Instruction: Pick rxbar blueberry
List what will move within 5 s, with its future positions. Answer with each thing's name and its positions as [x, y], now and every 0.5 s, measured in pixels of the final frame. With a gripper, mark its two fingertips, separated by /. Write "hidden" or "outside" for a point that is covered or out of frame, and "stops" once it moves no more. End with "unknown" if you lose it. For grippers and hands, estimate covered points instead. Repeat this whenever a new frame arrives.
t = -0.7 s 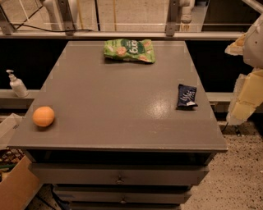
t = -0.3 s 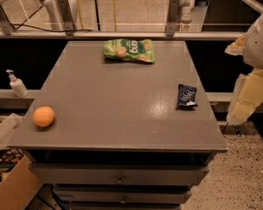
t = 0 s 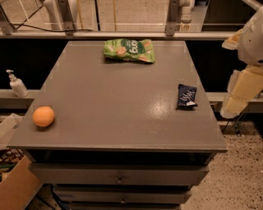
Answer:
dark blue snack bar: [187, 96] [187, 96] [187, 96] [187, 96] [187, 96] [187, 96] [187, 96] [187, 96] [187, 94] [187, 91] [188, 91]
robot gripper: [226, 116]/[224, 45] [209, 104]/[212, 42] [197, 97]/[203, 45] [190, 95]/[198, 52] [190, 99]/[198, 59] [191, 102]/[198, 65] [187, 111]/[193, 75] [185, 116]/[189, 81] [185, 107]/[190, 80] [185, 100]/[189, 80] [185, 99]/[188, 82]

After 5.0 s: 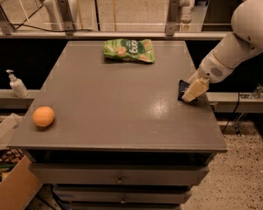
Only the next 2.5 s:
dark blue snack bar: [188, 91] [190, 89] [193, 87] [194, 83] [191, 78] [189, 72]
robot gripper: [185, 99]/[188, 82] [189, 93]/[191, 81] [194, 88]/[195, 79] [196, 82]/[197, 76] [196, 76]/[196, 70] [195, 70]/[196, 63]

